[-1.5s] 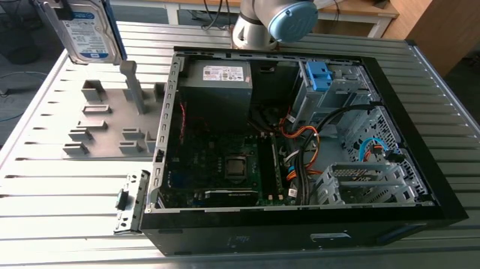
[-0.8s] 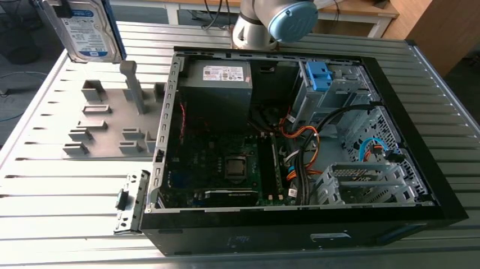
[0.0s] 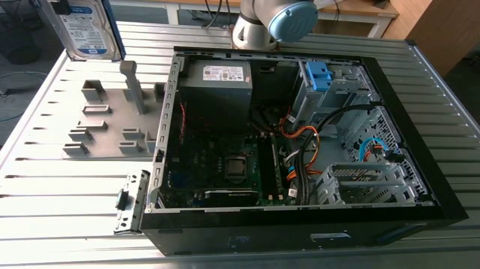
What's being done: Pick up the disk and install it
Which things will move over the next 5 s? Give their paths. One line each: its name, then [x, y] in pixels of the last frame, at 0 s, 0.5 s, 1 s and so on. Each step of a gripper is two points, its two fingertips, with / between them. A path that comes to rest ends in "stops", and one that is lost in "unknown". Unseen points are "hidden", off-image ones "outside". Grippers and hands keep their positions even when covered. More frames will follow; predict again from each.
hard disk with blue label: [84, 28] [84, 26] [83, 25] [83, 24] [83, 22] [82, 21] [82, 20] [81, 18] [80, 17] stops
robot gripper: [63, 13]/[66, 6] [62, 11]/[65, 5] [61, 9]/[64, 3] [60, 7]/[63, 2] [60, 5]/[63, 1] [59, 3]/[62, 0] [59, 2]/[61, 0] outside outside outside outside

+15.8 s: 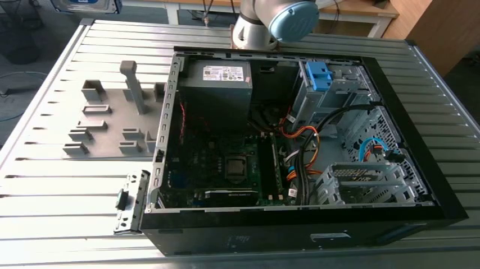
hard disk with blue label: [83, 2] [85, 2] [88, 2] [91, 2] [94, 2] [96, 2] [99, 2] [102, 2] [105, 2] [108, 2] [111, 2]

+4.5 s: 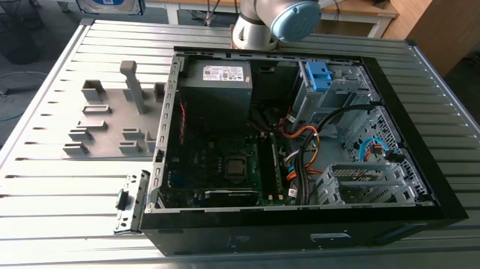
hard disk with blue label: [108, 2] [111, 2] [113, 2] [116, 2] [119, 2] [122, 2] [125, 2] [128, 2] [131, 2] [134, 2] [137, 2]

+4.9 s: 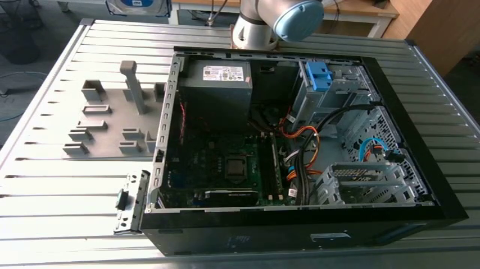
hard disk with blue label: [137, 2] [140, 2] [143, 2] [146, 2] [149, 2] [152, 2] [155, 2] [158, 2] [161, 2] [163, 2] [166, 2]

